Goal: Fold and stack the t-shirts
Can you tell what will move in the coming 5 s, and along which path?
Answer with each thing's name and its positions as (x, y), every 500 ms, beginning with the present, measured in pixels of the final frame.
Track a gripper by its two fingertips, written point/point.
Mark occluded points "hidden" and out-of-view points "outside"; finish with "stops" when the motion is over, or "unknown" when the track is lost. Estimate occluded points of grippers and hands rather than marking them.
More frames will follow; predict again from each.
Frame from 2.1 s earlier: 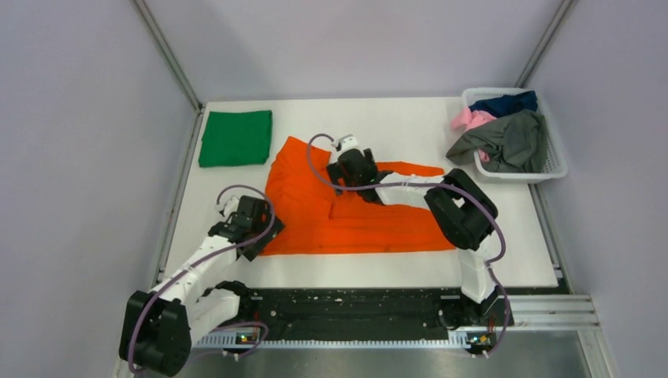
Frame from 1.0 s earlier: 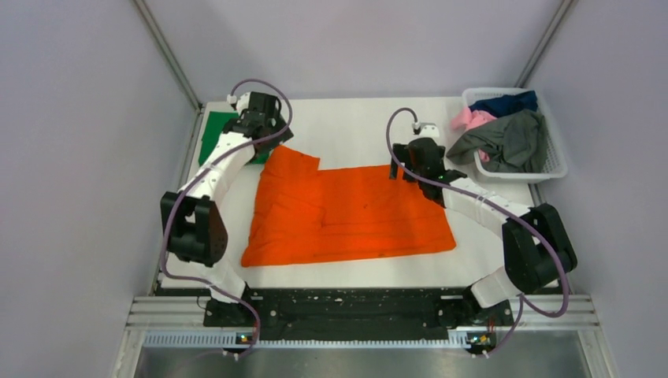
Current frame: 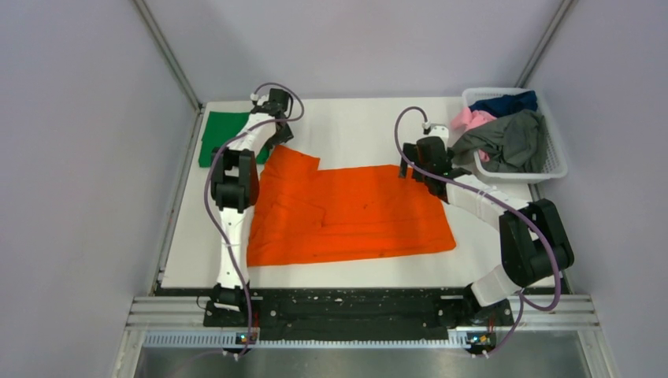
orange t-shirt: (343, 212) (343, 212) (344, 212) (345, 213) (348, 216) (353, 221) (354, 224) (350, 230) (350, 230) (348, 229) (345, 222)
robot's left gripper: (271, 148)/(284, 142) (276, 147)/(276, 147) (279, 157)/(279, 157) (282, 164)/(282, 164) (283, 168)/(283, 168) (276, 192)/(276, 192) (268, 206)/(268, 206) (264, 250)/(272, 245) (271, 241)/(296, 225) (276, 236)/(299, 219) (274, 216)/(296, 199)
robot's right gripper: (406, 167)/(434, 170) (414, 169)/(443, 173) (419, 163)/(437, 166) (422, 168)/(431, 170) (426, 168)/(426, 168) (434, 174)/(434, 174) (442, 174)/(442, 174) (444, 200)/(457, 203) (410, 187)/(438, 192) (415, 204)/(443, 212) (429, 192)/(454, 202)

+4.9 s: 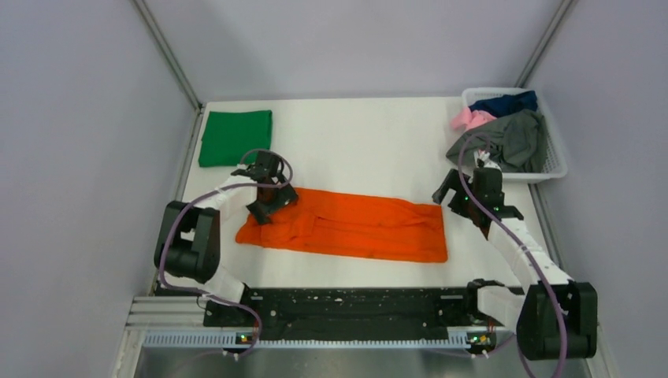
orange t-shirt: (342, 226) (362, 202) (372, 184) (364, 188) (363, 187) (363, 187) (363, 187) (367, 193) (368, 194) (367, 177) (367, 169)
robot's left gripper: (272, 220)/(294, 204) (323, 142)/(342, 127) (355, 116)/(364, 99) (354, 114)/(365, 99) (340, 126)/(361, 116) (329, 255)/(352, 251) (338, 262)/(343, 261) (336, 266)/(336, 266) (343, 259)/(343, 259) (341, 212)/(341, 212) (338, 179)/(338, 179)
robot's right gripper: (434, 196)/(460, 208) (387, 220)/(411, 218) (359, 269)/(378, 258) (338, 263)/(355, 249) (376, 238)/(403, 232) (389, 256)/(407, 255) (391, 258)/(396, 258) (399, 273)/(399, 273) (397, 264)/(397, 264) (399, 217)/(399, 217) (391, 179)/(391, 179)

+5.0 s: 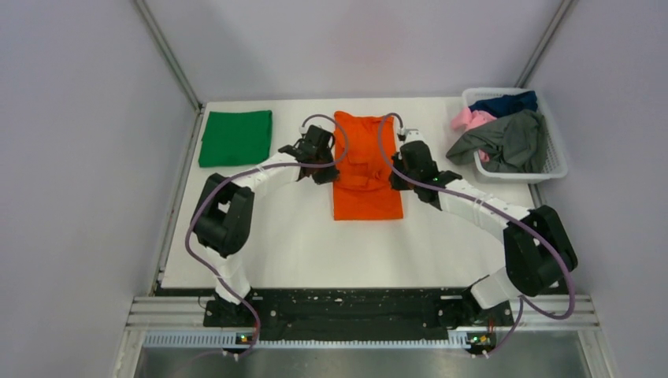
orange t-shirt: (367, 168) (367, 165) (367, 165) (367, 165) (367, 165) (367, 165) (367, 165) (366, 167) (358, 196) (357, 203) (359, 197)
robot's left gripper: (337, 179)/(337, 179) (340, 170)/(341, 170) (323, 145)/(346, 133) (300, 203)/(324, 190) (298, 211)/(320, 197) (315, 213)/(335, 203) (335, 209)/(342, 205) (338, 210)/(338, 210) (326, 238)/(326, 238) (321, 223)/(321, 223) (323, 178)/(323, 178)
robot's right gripper: (391, 178)/(391, 178) (391, 170)/(392, 170) (385, 144)/(406, 146) (358, 195)/(378, 186) (346, 154)/(368, 147) (383, 187)/(409, 187) (396, 205)/(412, 209) (397, 214)/(398, 214) (389, 241)/(389, 241) (391, 225)/(391, 225) (399, 192)/(399, 192)

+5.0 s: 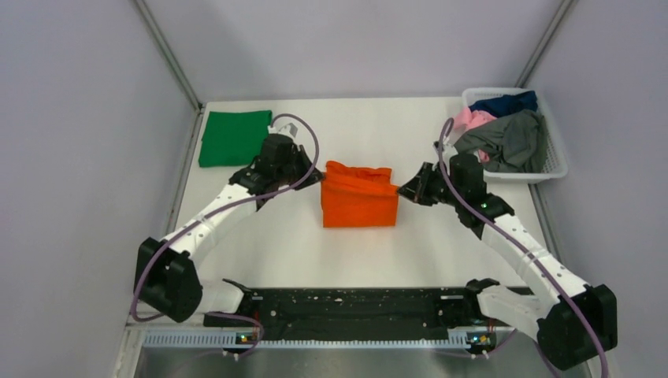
robot's left gripper: (323, 176)/(323, 176) (325, 161)/(325, 161) (328, 158)/(331, 156) (323, 161)/(346, 151) (341, 205)/(364, 198) (340, 212)/(362, 204) (337, 159)/(358, 150) (341, 166)/(359, 155) (339, 166)/(357, 155) (320, 158)/(345, 151) (320, 180)/(341, 176)
robot's right gripper: (399, 190)/(399, 190) (394, 170)/(394, 170) (389, 164)/(392, 165) (378, 160)/(399, 164) (362, 157)/(377, 164) (361, 155)/(377, 163) (372, 156)/(386, 160) (365, 189)/(377, 195) (366, 201)/(380, 209) (396, 177)/(420, 183) (423, 193)/(451, 203)

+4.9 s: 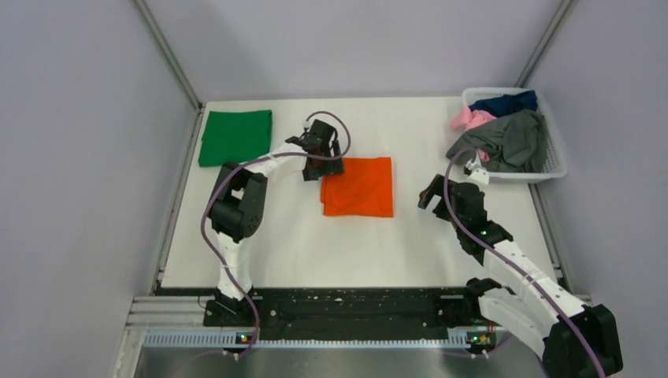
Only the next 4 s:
orange t-shirt: (358, 187) (363, 188) (313, 163) (267, 138) (258, 130) (248, 124) (242, 131) (238, 136) (238, 137)
robot's left gripper: (318, 179)/(340, 174) (342, 177)/(342, 177) (293, 151)/(293, 151) (252, 123)/(252, 123) (250, 108)/(251, 108) (235, 102)/(235, 102) (220, 118)/(221, 118) (213, 110)/(241, 109) (261, 135)/(291, 131)

